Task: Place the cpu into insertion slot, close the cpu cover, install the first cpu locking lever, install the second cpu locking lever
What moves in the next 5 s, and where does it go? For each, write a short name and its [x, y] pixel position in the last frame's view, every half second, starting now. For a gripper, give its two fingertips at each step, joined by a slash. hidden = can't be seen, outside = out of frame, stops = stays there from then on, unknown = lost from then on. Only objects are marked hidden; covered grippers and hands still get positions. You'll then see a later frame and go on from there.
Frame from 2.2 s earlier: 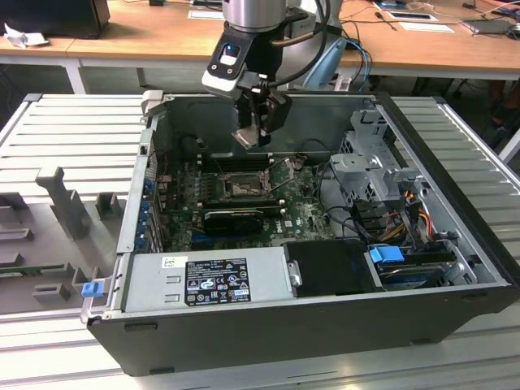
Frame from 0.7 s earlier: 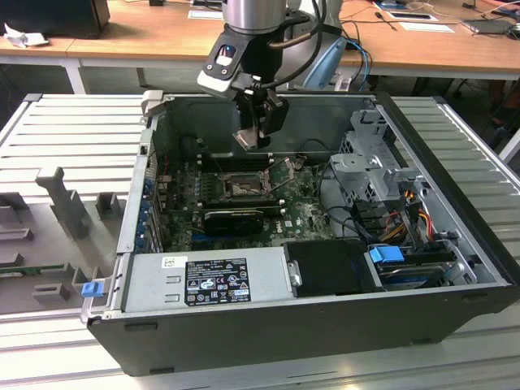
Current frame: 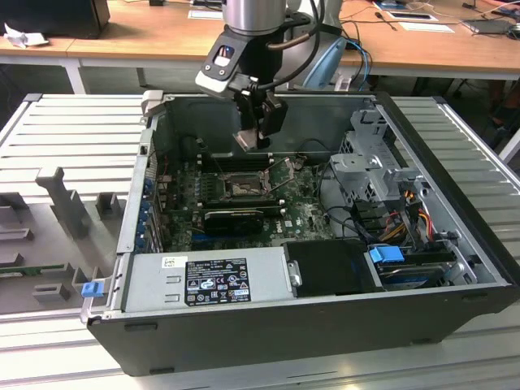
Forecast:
silver CPU chip: [249, 139] [250, 141] [250, 143] [250, 144] [250, 145] [250, 145] [250, 146] [249, 147] [249, 151] [249, 154] [249, 155]
gripper: [263, 158]/[249, 142] [262, 161]/[250, 145] [262, 163]/[251, 146] [261, 163]/[251, 146] [261, 164]/[252, 147] [261, 165]/[252, 147] [260, 166]/[253, 148] [260, 167]/[253, 150] [259, 173]/[253, 155] stops

